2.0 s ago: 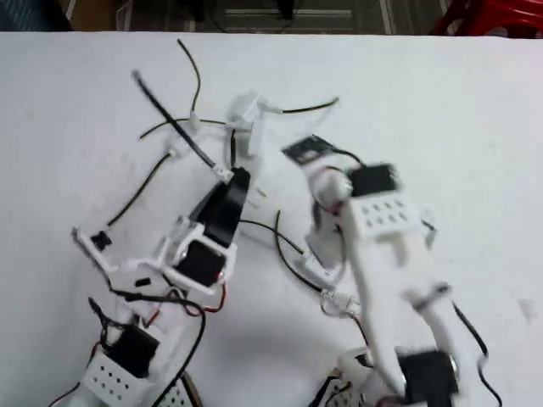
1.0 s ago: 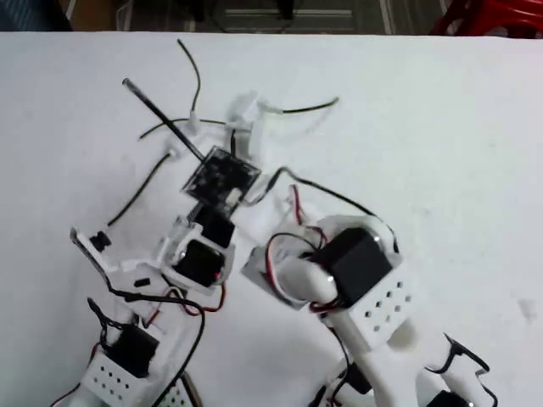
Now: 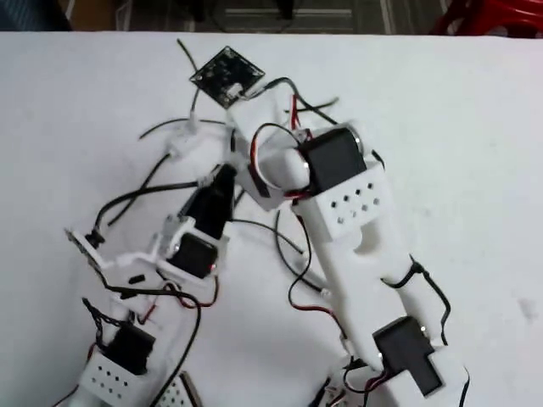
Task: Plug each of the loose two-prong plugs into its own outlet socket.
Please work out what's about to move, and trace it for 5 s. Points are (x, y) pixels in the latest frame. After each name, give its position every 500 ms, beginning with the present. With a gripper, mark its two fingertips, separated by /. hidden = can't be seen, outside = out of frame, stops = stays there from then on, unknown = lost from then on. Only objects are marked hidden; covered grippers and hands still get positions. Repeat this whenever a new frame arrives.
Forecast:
white two-prong plug with black cord: (216, 177) (219, 172) (219, 170) (219, 169) (229, 168) (235, 175) (204, 188) (237, 259) (217, 245) (198, 221) hidden
left gripper: (231, 166)/(216, 171) (231, 167)/(216, 170) (229, 167)/(215, 170) (228, 166)/(214, 170) (237, 170)/(222, 173) (243, 176)/(227, 177) (212, 188)/(199, 187) (248, 259)/(227, 257) (227, 245)/(207, 246) (209, 222)/(188, 222) (203, 217)/(183, 215)
right gripper: (232, 170)/(251, 153) (224, 163)/(240, 150) (220, 162)/(236, 150) (216, 161)/(232, 149) (234, 158)/(250, 145) (374, 157)/(395, 155) (415, 234)/(435, 237) (446, 254)/(465, 259) (448, 256)/(466, 262) (441, 264)/(458, 271) (426, 280)/(442, 288)

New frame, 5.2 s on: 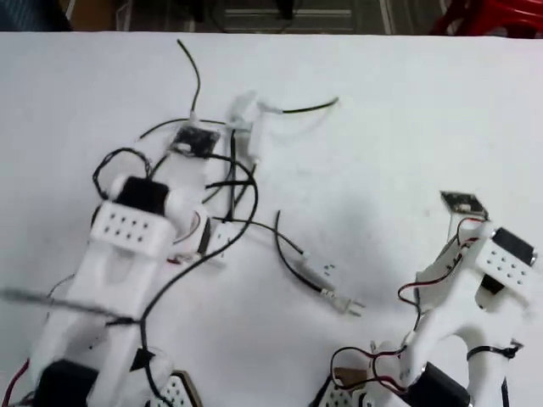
left gripper: (204, 220)/(186, 216) (204, 220)/(187, 215) (215, 231)/(199, 224) (223, 240)/(208, 231) (219, 241)/(204, 231) (217, 241)/(203, 231) (223, 242)/(209, 231) stops
right gripper: (418, 288)/(434, 297) (406, 298)/(421, 306) stops

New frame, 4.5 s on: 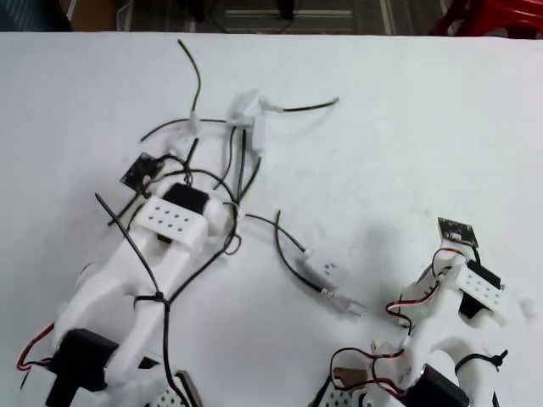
left gripper: (223, 237)/(209, 227) (223, 241)/(209, 230) (222, 245)/(209, 234) (206, 244)/(193, 235) (178, 240)/(164, 234) (150, 236)/(136, 234) (169, 277)/(157, 266) (187, 286)/(176, 271) (204, 273)/(195, 258) (221, 260)/(213, 245) (205, 222)/(193, 209)

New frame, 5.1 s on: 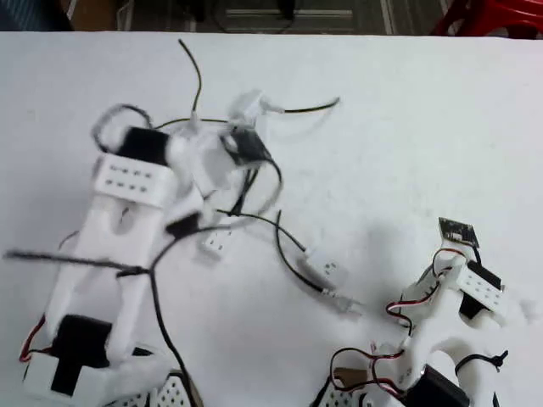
white two-prong plug with black cord: hidden hidden hidden (210, 244) (231, 235) (247, 218) (248, 213) (250, 210) (255, 203) hidden hidden
left gripper: (200, 213)/(187, 200) (196, 204)/(181, 192) (202, 235)/(184, 221) (225, 246)/(208, 230) (249, 232)/(233, 218) (268, 213)/(251, 201) (269, 212)/(255, 200) (267, 210)/(253, 198) (265, 204)/(253, 192) (268, 211)/(255, 200) (272, 218)/(257, 207)
right gripper: (404, 294)/(418, 303) (404, 294)/(418, 303) (404, 294)/(418, 303) (403, 258)/(420, 263) (388, 211)/(406, 210) (307, 180)/(322, 165) (226, 232)/(235, 212) (239, 230)/(250, 211) (247, 220)/(256, 202) (251, 216)/(261, 198) (255, 211)/(266, 193)

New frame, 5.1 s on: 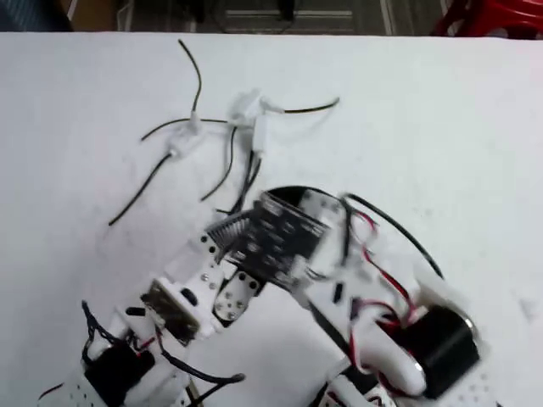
white two-prong plug with black cord: hidden hidden (267, 209) (267, 207) (265, 207) (263, 212) (266, 211) (269, 211) (265, 207) (232, 188) (232, 166)
left gripper: (272, 220)/(258, 209) (274, 215)/(261, 205) (277, 211)/(264, 201) (276, 209)/(263, 199) (274, 210)/(262, 199) (276, 210)/(263, 199) (277, 211)/(264, 201) (279, 211)/(266, 202) (274, 207)/(260, 198) (242, 187)/(227, 177) (240, 167)/(222, 161)
right gripper: (256, 210)/(267, 192) (282, 206)/(295, 190) (308, 201)/(323, 187) (319, 186)/(332, 175) (310, 166)/(319, 157) (270, 152)/(282, 140) (277, 147)/(288, 136) (283, 141)/(293, 132) (298, 140)/(308, 132) (345, 155)/(361, 149) (356, 209)/(372, 204)

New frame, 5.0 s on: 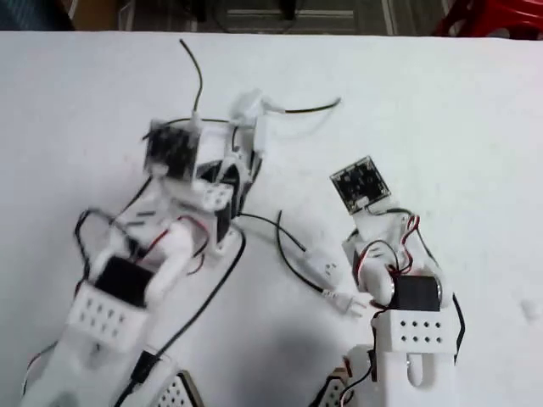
white two-prong plug with black cord: (232, 166) (209, 166) (185, 165) hidden hidden hidden hidden hidden hidden hidden hidden
left gripper: (240, 167)/(222, 161) (216, 168)/(199, 165) (193, 170)/(176, 170) (192, 183)/(176, 179) (192, 203)/(178, 192) (190, 205)/(176, 193) (192, 206)/(178, 194) (203, 213)/(189, 201) (220, 226)/(206, 214) (219, 235)/(205, 223) (221, 236)/(208, 224)
right gripper: (356, 209)/(372, 204) (351, 233)/(367, 229) (345, 257)/(361, 253) stops

